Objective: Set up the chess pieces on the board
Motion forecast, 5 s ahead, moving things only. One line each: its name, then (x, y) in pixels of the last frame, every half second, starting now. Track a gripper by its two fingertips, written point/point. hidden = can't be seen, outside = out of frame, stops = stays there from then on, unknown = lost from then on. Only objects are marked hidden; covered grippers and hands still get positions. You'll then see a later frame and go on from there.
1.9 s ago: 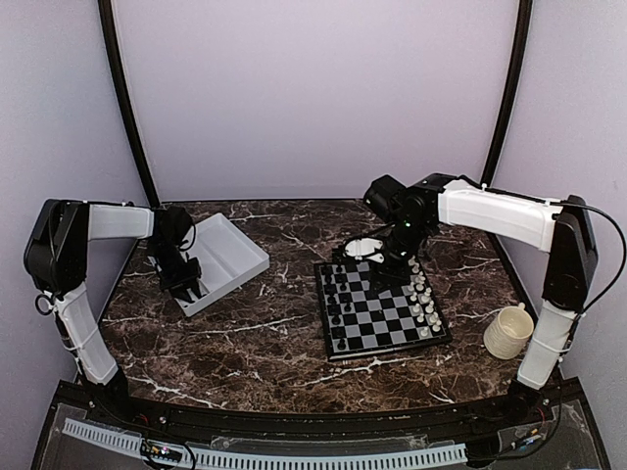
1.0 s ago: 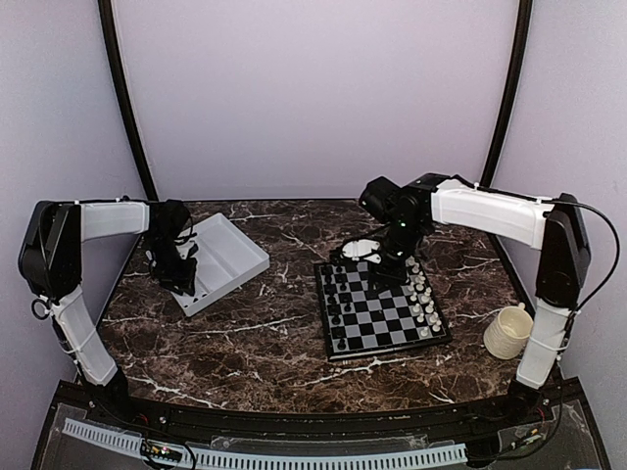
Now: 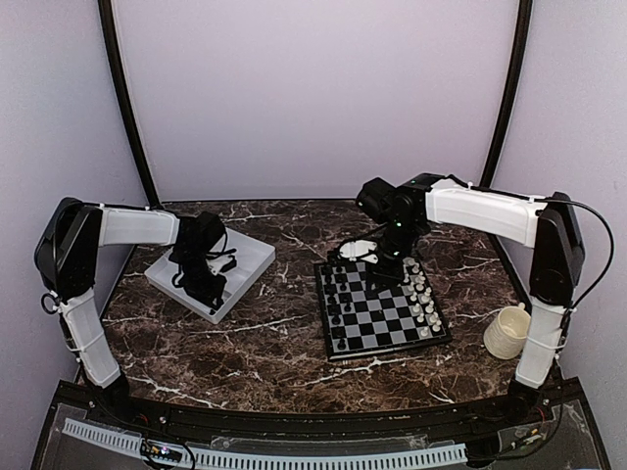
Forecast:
left gripper: (215, 308)/(221, 304) (216, 307)/(224, 301) (218, 303)/(225, 299) (220, 298)/(228, 297) (220, 299)/(229, 297) (219, 301)/(229, 297) (218, 297)/(228, 295) (212, 290)/(219, 288) (215, 288)/(222, 285) (219, 288)/(225, 284) (212, 289)/(218, 288)
right gripper: (366, 293)/(369, 284) (366, 294)/(369, 286) (365, 295)/(368, 287) (363, 296)/(366, 288) (361, 298)/(364, 289) (359, 299)/(361, 290) (357, 300)/(359, 291) (350, 297)/(352, 288) (328, 288)/(331, 279) (307, 280)/(311, 272) (311, 285)/(313, 276)

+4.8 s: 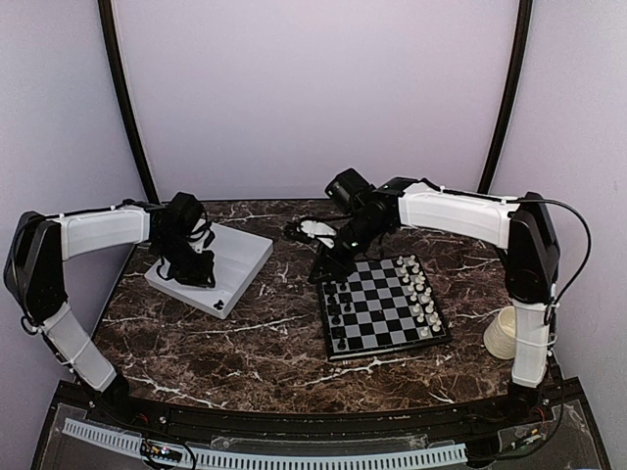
left gripper: (209, 287)/(215, 286) (218, 295)/(224, 293) (218, 302)/(225, 300) (218, 304)/(225, 301) (218, 298)/(225, 296) (215, 284)/(222, 282) (214, 294)/(219, 292) (215, 301)/(222, 299) (217, 306)/(223, 303) (217, 301)/(222, 299) (217, 299)/(221, 297)

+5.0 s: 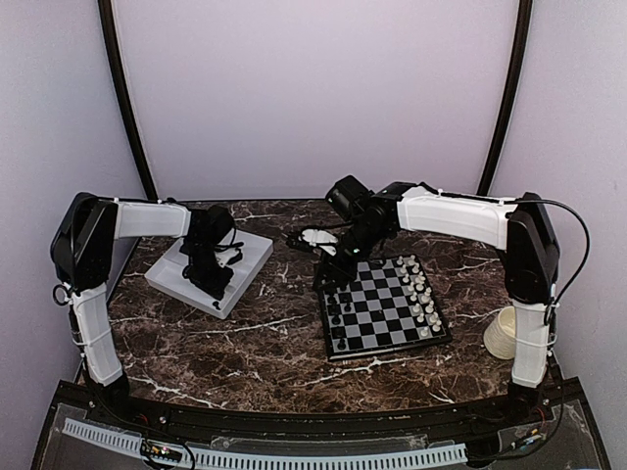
black pawn: (218, 297) (219, 281) (262, 280) (277, 297) hidden hidden (269, 266) (299, 245) (304, 248) (309, 250) (316, 252)
left gripper: (218, 299)/(221, 297) (218, 283)/(222, 280) (259, 281)/(262, 277) (274, 299)/(277, 295) (277, 303)/(280, 299) (276, 301)/(279, 297) (267, 269)/(269, 264) (296, 248)/(297, 243) (301, 250)/(302, 246) (307, 252)/(308, 248) (314, 253)/(315, 249)
right gripper: (315, 290)/(316, 281) (314, 291)/(315, 281) (316, 290)/(317, 280) (294, 297)/(294, 288) (298, 300)/(295, 291) (308, 301)/(305, 291) (306, 279)/(304, 272) (313, 261)/(309, 253) (314, 261)/(310, 253) (315, 261)/(312, 253) (336, 256)/(333, 250)

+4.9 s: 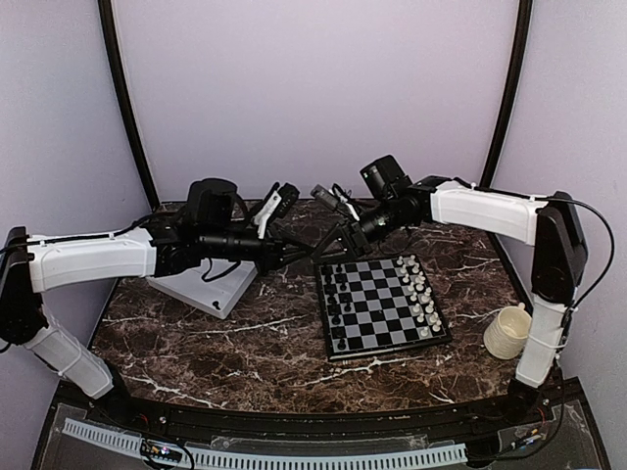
black pawn: (312, 252) (330, 259) (356, 292) (353, 302) (350, 313) (350, 315) stops
left gripper: (311, 254)/(312, 250) (329, 260)/(331, 256) (354, 294)/(359, 291) (350, 304)/(356, 301) (347, 314)/(353, 312) (347, 316)/(353, 314) (347, 318)/(353, 316) (347, 318)/(354, 316) (346, 312)/(356, 310) (319, 294)/(328, 291) (217, 268)/(225, 266)
right gripper: (315, 260)/(312, 255) (390, 248)/(386, 242) (409, 259)/(405, 253) (409, 259)/(405, 253) (409, 259)/(405, 253) (409, 259)/(405, 253) (409, 259)/(405, 253) (409, 259)/(405, 253) (408, 260)/(404, 253) (403, 262)/(400, 255) (388, 266)/(384, 260)

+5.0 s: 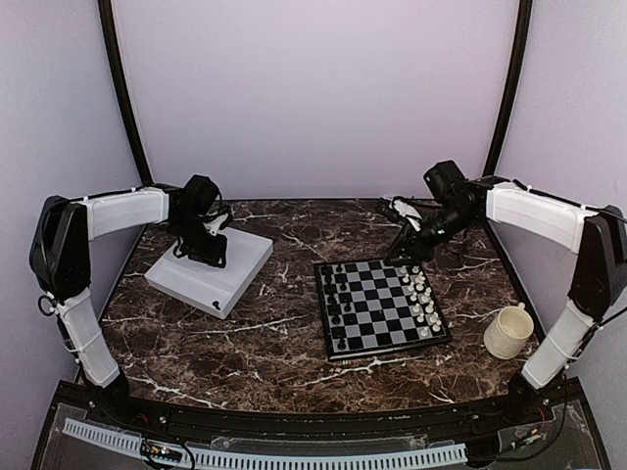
black pawn: (216, 305) (216, 305) (216, 305) (215, 302) (219, 285) (258, 288) (288, 293) hidden (273, 300) (285, 276) (325, 258)
left gripper: (218, 267)/(225, 265) (215, 290)/(224, 288) (214, 306)/(221, 303) (213, 304)/(218, 301) (217, 287)/(222, 284) (254, 290)/(259, 286) (279, 297)/(283, 293) (272, 302)/(276, 298) (270, 301)/(274, 297) (282, 278)/(284, 273) (322, 260)/(324, 255)
right gripper: (388, 265)/(384, 259) (383, 272)/(380, 266) (379, 277)/(376, 271) (376, 277)/(374, 270) (371, 272)/(369, 266) (345, 276)/(343, 269) (326, 287)/(323, 278) (327, 307)/(323, 297) (331, 318)/(326, 308) (335, 281)/(331, 274) (331, 269)/(327, 261)

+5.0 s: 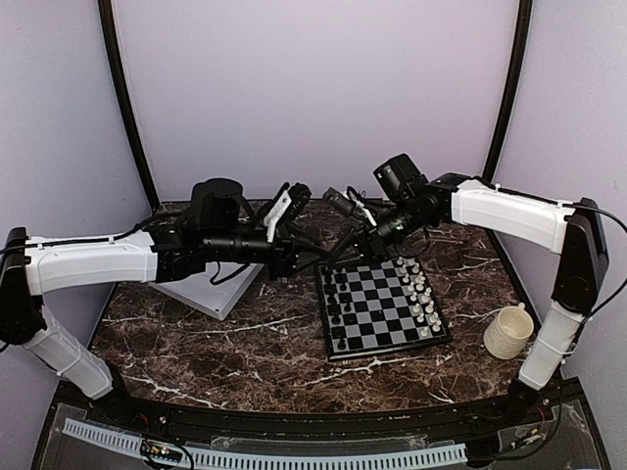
black pawn: (329, 257) (332, 256) (348, 243) (360, 299) (353, 325) (354, 327) stops
left gripper: (326, 258)/(328, 254) (329, 258)/(331, 253) (345, 245)/(346, 240) (357, 301)/(363, 298) (350, 326)/(356, 324) (350, 328)/(356, 326) (349, 330)/(356, 328) (337, 305)/(346, 302) (304, 241)/(311, 236) (233, 243)/(240, 238) (223, 245)/(230, 240)
right gripper: (331, 268)/(326, 260) (333, 266)/(328, 259) (376, 262)/(372, 256) (432, 269)/(428, 262) (432, 268)/(427, 262) (431, 269)/(426, 263) (430, 270)/(425, 263) (423, 272)/(418, 265) (403, 276)/(399, 270) (375, 307)/(370, 300) (363, 316)/(357, 310)

